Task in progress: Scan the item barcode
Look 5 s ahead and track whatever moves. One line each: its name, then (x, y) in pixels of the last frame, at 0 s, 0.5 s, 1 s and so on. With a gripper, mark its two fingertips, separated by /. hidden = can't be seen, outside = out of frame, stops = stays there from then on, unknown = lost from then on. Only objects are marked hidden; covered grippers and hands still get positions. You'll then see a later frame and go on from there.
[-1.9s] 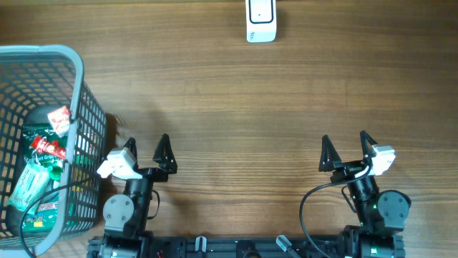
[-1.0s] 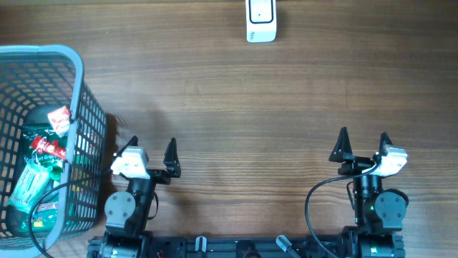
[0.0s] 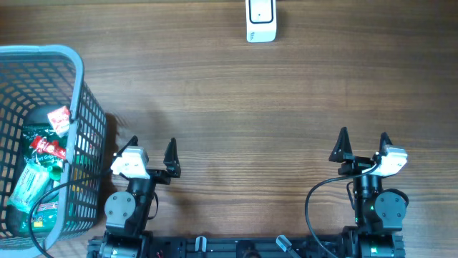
red sauce bottle with yellow label and green cap: (74, 178) (74, 178) hidden hidden hidden (74, 178) (74, 178) (74, 179) (73, 180) (72, 181) (21, 115)
robot's left gripper: (137, 137)/(173, 139) (142, 138)/(177, 141) (128, 122)/(168, 126) (106, 95)/(152, 92) (92, 98)/(140, 88) outside/(18, 83) (24, 183)/(32, 137) (53, 196)/(63, 155) (66, 197)/(74, 167) (66, 187)/(70, 172) (9, 129)/(11, 109)

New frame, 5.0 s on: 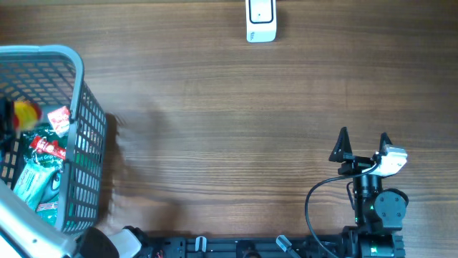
red sauce bottle with yellow label and green cap: (21, 115) (131, 59) (223, 102) (245, 119) (255, 126) stops
robot's left gripper: (9, 129)/(11, 109) (118, 77)/(129, 63) (208, 98)/(225, 94) (244, 118)/(258, 118) (250, 122)/(269, 122) (244, 123)/(270, 122) (237, 115)/(275, 114) (214, 94)/(257, 92) (108, 77)/(154, 54) (17, 100)/(51, 57) outside/(14, 75)

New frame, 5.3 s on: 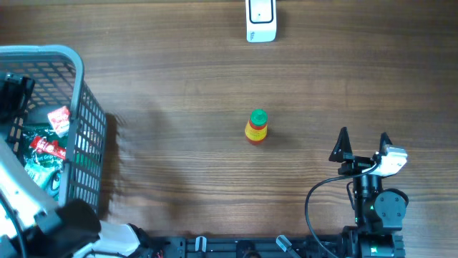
red Nescafe stick sachet: (56, 150) (56, 150) hidden hidden hidden (37, 114) (37, 116) (77, 108) (150, 107) (196, 117) (207, 131)
small jar with green lid: (85, 149) (85, 149) (85, 149) (87, 148) (90, 138) (90, 138) (90, 138) (90, 138) hidden (90, 138) (90, 138)
robot's left gripper: (12, 142)/(28, 97) (55, 165)/(67, 133) (64, 172)/(69, 153) (71, 168)/(71, 168) (49, 132)/(49, 132) (47, 121)/(47, 120) (26, 117)/(26, 117) (90, 103)/(90, 103) (162, 111)/(162, 111) (210, 126)/(210, 126) (213, 135)/(213, 135)

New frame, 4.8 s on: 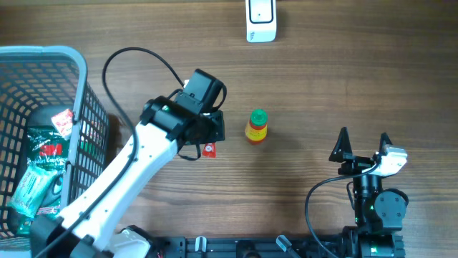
red Nescafe stick sachet: (204, 129) (211, 134) (218, 140) stops
robot's left gripper: (212, 132)/(212, 132) (215, 137)/(216, 137) (211, 153)/(229, 152) (199, 164)/(233, 164) (184, 141)/(223, 139) (118, 123)/(159, 105) (30, 111)/(67, 73) (21, 150)/(30, 106) (53, 176)/(56, 139) (36, 197)/(23, 164) (48, 192)/(42, 179)

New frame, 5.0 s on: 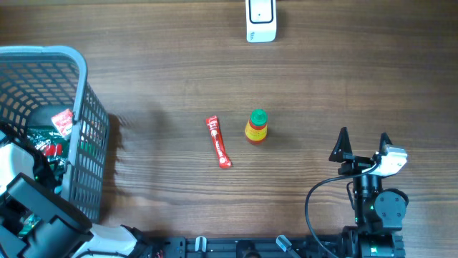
teal wipes packet: hidden hidden hidden (34, 130) (67, 108) (108, 81) (139, 82) (163, 102) (183, 119) (188, 126) (193, 132)
robot's left gripper: (48, 192)/(42, 179) (41, 169)/(40, 167) (57, 140)/(57, 137) (61, 135)/(62, 131) (66, 114)/(67, 112) (120, 84)/(122, 84) (189, 106)/(191, 106) (191, 115)/(194, 115) (191, 126)/(194, 126) (184, 139)/(216, 132) (168, 108)/(204, 99)

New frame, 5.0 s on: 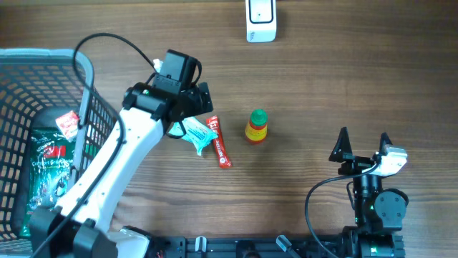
small jar with green lid: (94, 140) (94, 140) (94, 140) (95, 140) (97, 140) (86, 127) (94, 102) (158, 92) (206, 98) (230, 114) (230, 124)
robot's left gripper: (168, 108)/(204, 99) (80, 88)/(118, 61) (45, 140)/(59, 96) (69, 147)/(86, 112) (88, 154)/(102, 121) (90, 153)/(101, 129) (35, 103)/(49, 71) (137, 88)/(163, 67) (203, 96)/(231, 84) (224, 110)/(248, 97) (214, 127)/(244, 111)

